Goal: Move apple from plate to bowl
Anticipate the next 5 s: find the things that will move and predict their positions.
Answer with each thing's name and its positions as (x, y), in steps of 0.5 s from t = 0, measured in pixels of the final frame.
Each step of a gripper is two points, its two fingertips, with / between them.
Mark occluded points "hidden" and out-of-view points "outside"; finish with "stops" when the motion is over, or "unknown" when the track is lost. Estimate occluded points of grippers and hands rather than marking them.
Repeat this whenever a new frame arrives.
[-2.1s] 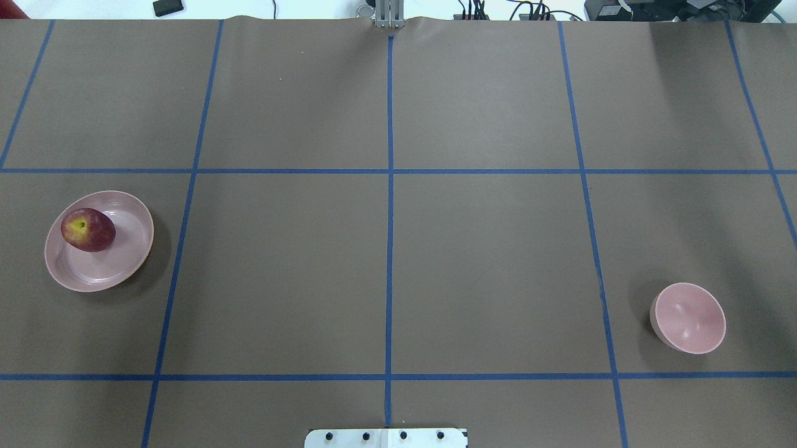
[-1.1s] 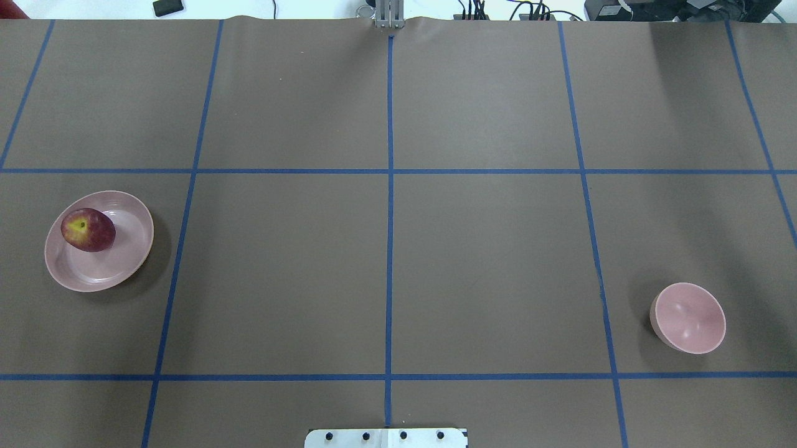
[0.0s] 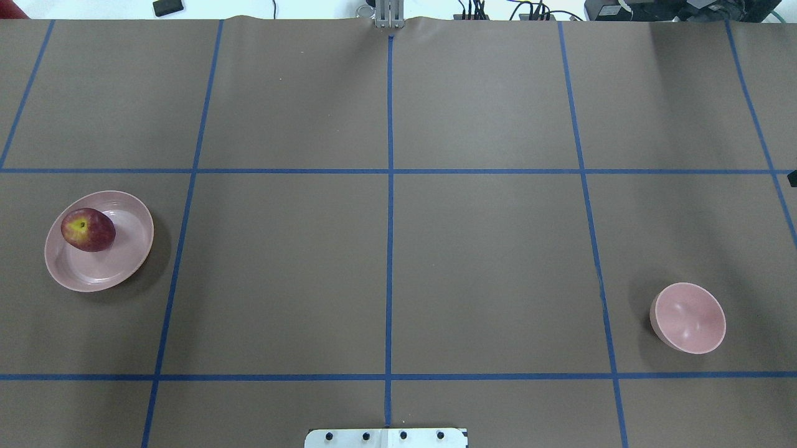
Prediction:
small pink bowl: (687, 317) (687, 317) (687, 317) (687, 317) (685, 316) (671, 307) (633, 278) (511, 214) (426, 172) (408, 172) (390, 172)
robot's left gripper: outside outside outside outside outside outside outside outside/(21, 177) (29, 179)/(78, 184) (53, 200)/(99, 207) (45, 218)/(92, 224)
robot's right gripper: (793, 183)/outside (725, 228)/(771, 226) (707, 296)/(748, 286) (698, 316)/(736, 302) (687, 311)/(718, 300) (695, 305)/(697, 304) (653, 273)/(655, 273) (530, 201)/(532, 201) (436, 167)/(438, 167) (415, 166)/(416, 166) (409, 171)/(411, 171)

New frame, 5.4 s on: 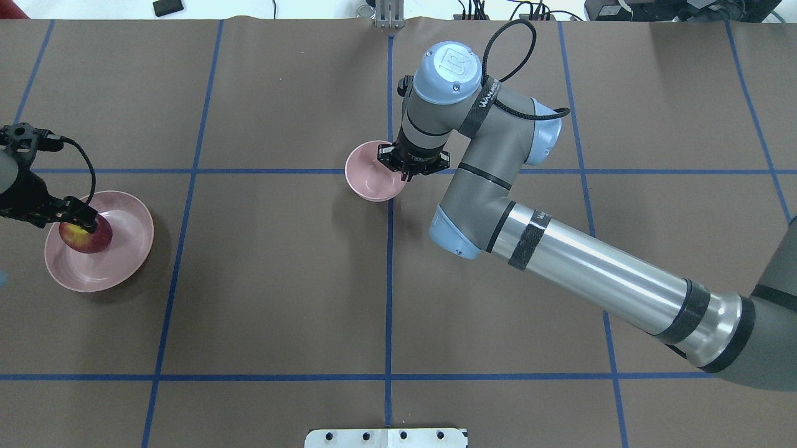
red apple: (86, 231) (81, 231) (78, 230) (78, 230) (86, 227) (108, 215) (187, 190) (308, 169) (374, 157) (380, 178) (381, 176)
robot's left gripper: (47, 222)/(94, 227) (61, 219)/(106, 224) (50, 215)/(97, 222) (51, 217)/(98, 223) (54, 222)/(99, 228) (71, 222)/(109, 227) (157, 179)/(200, 179) (298, 168)/(340, 164) (356, 151)/(395, 147) (362, 160)/(402, 157) (320, 163)/(367, 161)
robot's right gripper: (405, 177)/(407, 177) (406, 176)/(408, 176) (405, 176)/(416, 178) (404, 156)/(446, 164) (472, 138)/(517, 148) (498, 135)/(542, 146) (584, 134)/(627, 142) (688, 151)/(731, 149) (709, 155)/(754, 149) stops

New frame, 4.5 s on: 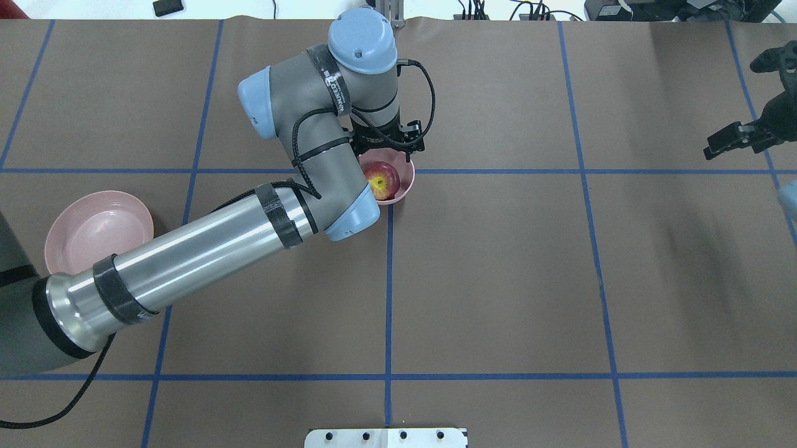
robot's left gripper: (362, 160)/(404, 157) (313, 163)/(360, 162) (121, 159)/(171, 170) outside outside outside outside outside outside stops
robot's right gripper: (708, 155)/(753, 149) (707, 154)/(752, 148) (709, 157)/(753, 151) (713, 157)/(758, 151) (747, 156)/(792, 153) (776, 151)/outside (793, 151)/outside outside (796, 157)/outside (795, 158)/outside outside

